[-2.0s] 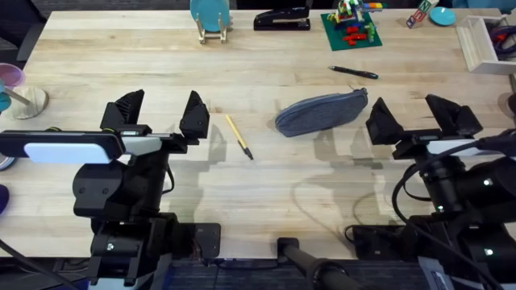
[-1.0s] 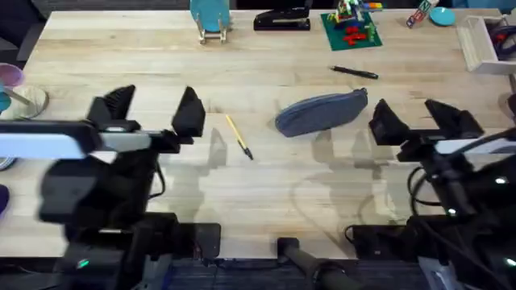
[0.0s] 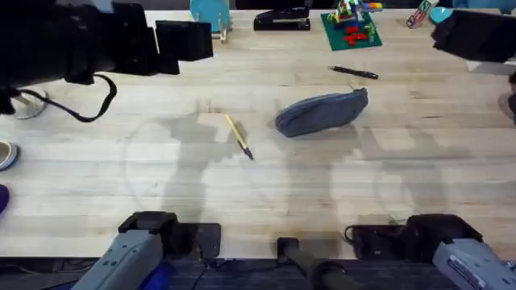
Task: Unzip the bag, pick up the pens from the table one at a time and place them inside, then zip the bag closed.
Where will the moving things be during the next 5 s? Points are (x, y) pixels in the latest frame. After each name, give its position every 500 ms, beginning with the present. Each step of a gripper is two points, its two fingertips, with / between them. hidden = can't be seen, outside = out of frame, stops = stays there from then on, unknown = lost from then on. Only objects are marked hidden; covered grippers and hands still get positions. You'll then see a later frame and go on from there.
robot's left gripper: (150, 37)/(201, 38) (181, 63)/(228, 71) (203, 61)/(244, 86) (242, 64)/(263, 101) (254, 74)/(270, 104) (263, 79)/(271, 113) (271, 82)/(276, 119) (290, 87)/(293, 123) (301, 103)/(303, 134) stops
robot's right gripper: (442, 28)/(500, 36) (423, 50)/(472, 64) (423, 50)/(472, 64) (423, 50)/(472, 64) (422, 50)/(471, 64) (417, 52)/(466, 66) (407, 58)/(454, 72) stops

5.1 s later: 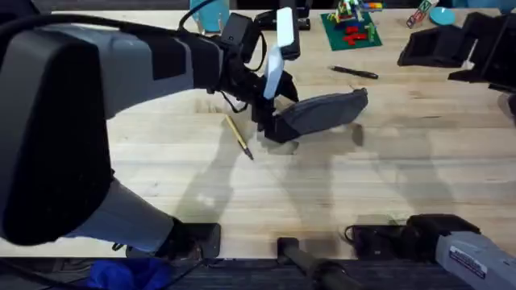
robot's left gripper: (299, 102)/(301, 132) (299, 114)/(299, 114) stops
robot's right gripper: (405, 59)/(452, 72) (405, 59)/(452, 72) (404, 65)/(452, 75) (404, 77)/(450, 69) (415, 63)/(452, 49) (436, 76)/(485, 54) (442, 64)/(475, 36) (425, 80)/(439, 45) (420, 83)/(428, 44) (422, 86)/(429, 46) (413, 92)/(416, 55)

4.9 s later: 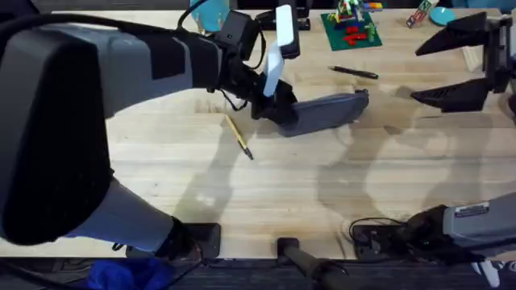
robot's right gripper: (415, 91)/(419, 53) (405, 96)/(406, 62) (401, 98)/(402, 66) (385, 103)/(381, 73) (380, 106)/(375, 77) (377, 93)/(375, 71) (375, 75)/(377, 79) (375, 66)/(377, 87) (353, 70)/(361, 90) (339, 72)/(352, 94) (345, 83)/(350, 91)

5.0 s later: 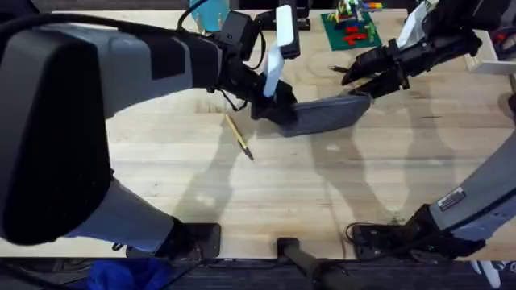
robot's right gripper: (345, 83)/(350, 91) (348, 90)/(349, 91) (358, 91)/(358, 91) (363, 83)/(363, 83) (374, 71)/(374, 71) (371, 71)/(371, 71) (355, 71)/(356, 71) (336, 76)/(336, 76) (313, 80)/(313, 80) (295, 85)/(295, 85) (288, 86)/(288, 86)

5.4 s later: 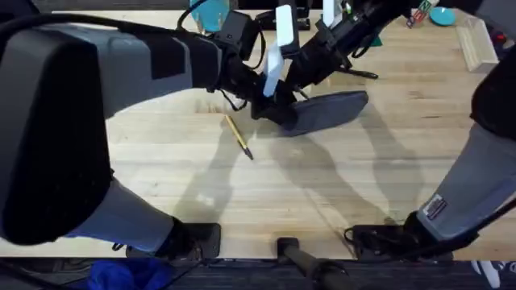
robot's left gripper: (299, 113)/(299, 113) (299, 113)/(299, 113) (299, 113)/(299, 113) (298, 103)/(300, 125) (297, 99)/(300, 130) (292, 93)/(301, 122) (271, 66)/(296, 95) (265, 82)/(297, 111) (268, 105)/(306, 133) (264, 103)/(303, 130) (264, 103)/(302, 130)
robot's right gripper: (288, 85)/(288, 85) (283, 67)/(306, 81) (298, 72)/(325, 81) (327, 57)/(355, 69) (331, 59)/(361, 71) (344, 53)/(374, 66) (346, 48)/(377, 62) (349, 39)/(381, 55) (349, 39)/(381, 55) (363, 36)/(387, 44) (382, 43)/(382, 43)

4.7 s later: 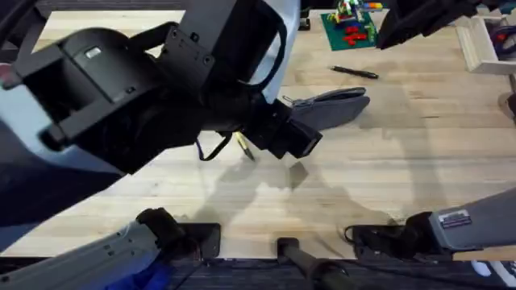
robot's right gripper: (380, 42)/(381, 42) (382, 43)/(382, 43) (377, 35)/(377, 35) (343, 58)/(343, 57) (337, 81)/(337, 81) (333, 94)/(333, 94) (332, 98)/(332, 98) (328, 108)/(328, 108) (331, 123)/(325, 95) stops

